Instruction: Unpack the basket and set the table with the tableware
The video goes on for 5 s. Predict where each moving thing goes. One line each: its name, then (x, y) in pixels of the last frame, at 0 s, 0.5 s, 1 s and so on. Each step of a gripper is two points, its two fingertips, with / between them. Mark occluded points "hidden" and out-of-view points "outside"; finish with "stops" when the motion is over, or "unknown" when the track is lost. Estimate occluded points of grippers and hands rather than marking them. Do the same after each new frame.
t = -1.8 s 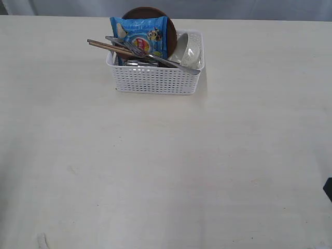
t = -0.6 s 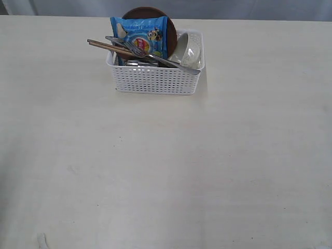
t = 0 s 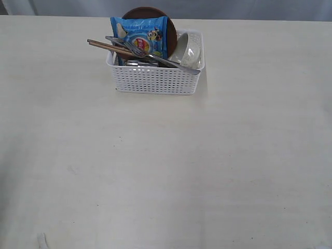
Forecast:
silver fork: (160, 59) (160, 59) (160, 59) (160, 59) (160, 59) (160, 59) (160, 59) (157, 28) (105, 54) (85, 109) (94, 115)
robot's right gripper: outside (250, 41)/(250, 41) (217, 29)/(217, 29) (163, 23)/(163, 23) (148, 50)/(161, 44) (146, 60)/(155, 56) (150, 58)/(152, 58) (143, 24)/(145, 23) (97, 40)/(100, 39) (92, 105)/(95, 105) (97, 106)/(99, 106)

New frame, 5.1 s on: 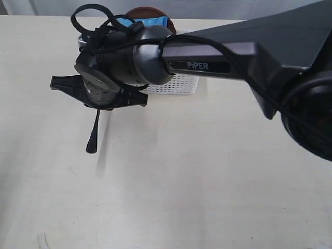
silver fork: (97, 114) (94, 119) (95, 123) (94, 127) stops
silver table knife: hidden hidden (142, 52) (142, 52) (142, 52) (142, 52) (142, 52) (141, 51) (142, 49) (145, 39) (118, 20)
steel cup: hidden hidden hidden hidden (141, 65) (141, 65) (141, 65) (141, 65) (137, 65) (134, 65) (134, 65)
robot's right gripper: (99, 103)/(102, 103) (96, 109)/(98, 109) (99, 113)/(101, 113) (88, 113)/(102, 116) (76, 65)/(93, 63) (137, 27)/(151, 17) (133, 56)/(147, 47) (134, 59)/(147, 51) (141, 55)/(143, 53) (139, 36)/(140, 35) outside

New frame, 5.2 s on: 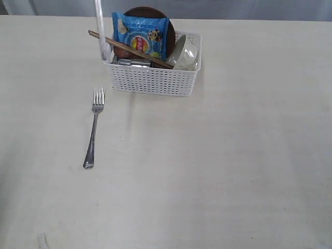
silver table knife: (99, 13) (34, 79) (56, 115) (70, 131) (73, 128) (73, 127) (75, 128) stops
robot's right gripper: outside (33, 63)/(34, 64) (59, 111)/(60, 111) (74, 116)/(75, 117) (76, 116)/(77, 116) (75, 115)/(76, 116) (76, 116)/(76, 116) (78, 117)/(79, 117) (74, 116)/(85, 119) (69, 105)/(81, 109) (66, 6)/(82, 10)

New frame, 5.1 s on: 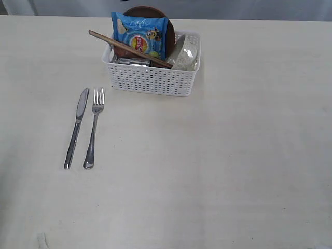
wooden chopstick: (131, 49) (131, 49) (131, 49) (131, 49) (131, 49) (130, 44) (129, 37) (140, 31) (157, 24) (187, 31) (218, 38)
wooden chopstick: (130, 51) (130, 51) (130, 51) (130, 51) (130, 51) (129, 46) (127, 39) (138, 31) (155, 23) (184, 28) (213, 34)
dark wooden spoon: (141, 58) (141, 58) (141, 58) (141, 58) (140, 58) (139, 55) (136, 51) (135, 55) stops
pale ceramic bowl: (183, 53) (183, 53) (183, 53) (183, 53) (183, 53) (181, 56) (179, 61) stops
steel cup: (134, 65) (134, 65) (134, 65) (134, 65) (134, 65) (131, 65) (127, 64) stops
robot's right gripper: outside outside (146, 14)/(157, 10) (118, 46)/(131, 38) (121, 54)/(134, 45) (122, 55)/(128, 51) (115, 33)/(117, 32) (110, 12)/(112, 11) outside outside (179, 0)/(182, 0)

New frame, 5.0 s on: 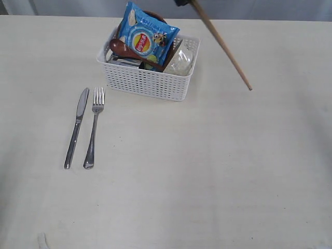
wooden chopstick: (218, 38) (272, 100) (262, 119) (258, 121) stops
wooden chopstick: (213, 34) (272, 90) (260, 101) (264, 102) stops
dark wooden spoon: (136, 56) (136, 56) (136, 56) (136, 56) (136, 56) (137, 56) (137, 57) (137, 58) (149, 54) (207, 34) (265, 13)
blue chip bag: (145, 38) (145, 38) (145, 38) (145, 38) (145, 39) (145, 40) (144, 42) (144, 43) (144, 44) (144, 46) (145, 47)
white plastic basket: (149, 67) (149, 67) (149, 67) (149, 67) (149, 67) (149, 67) (149, 67) (149, 68) (149, 70) (149, 72) (149, 74)
brown round plate: (145, 40) (145, 40) (145, 40) (145, 40) (145, 40) (145, 40) (145, 40) (145, 40) (146, 43) (148, 45) (149, 46)
pale ceramic bowl: (179, 61) (179, 61) (179, 61) (179, 61) (179, 61) (179, 61) (179, 61) (179, 61) (178, 65) (177, 69) (177, 72)
robot's right gripper: (179, 0)/(182, 0) (266, 70)/(268, 70) (252, 89)/(255, 90) (245, 51)/(258, 53) (131, 45)/(142, 37) (113, 48)/(126, 42) (114, 54)/(127, 48) (112, 61)/(128, 54) (117, 51)/(121, 49) outside outside

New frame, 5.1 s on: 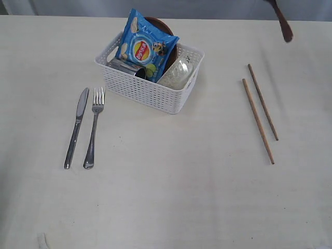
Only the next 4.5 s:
dark wooden spoon: (276, 9) (276, 49) (276, 89) (276, 113) stops
blue chip bag: (145, 48) (145, 48) (145, 48) (145, 48) (145, 48) (144, 48) (141, 47) (183, 24) (234, 8) (265, 41)
brown round plate: (149, 47) (149, 47) (149, 47) (149, 47) (149, 47) (148, 47) (144, 48) (142, 50) stops
robot's right gripper: outside (267, 83)/(271, 85) (265, 88)/(276, 91) (253, 40)/(267, 47) (175, 19)/(193, 20) (163, 37)/(174, 39) (165, 39)/(166, 39) outside outside (292, 29)/(293, 30)

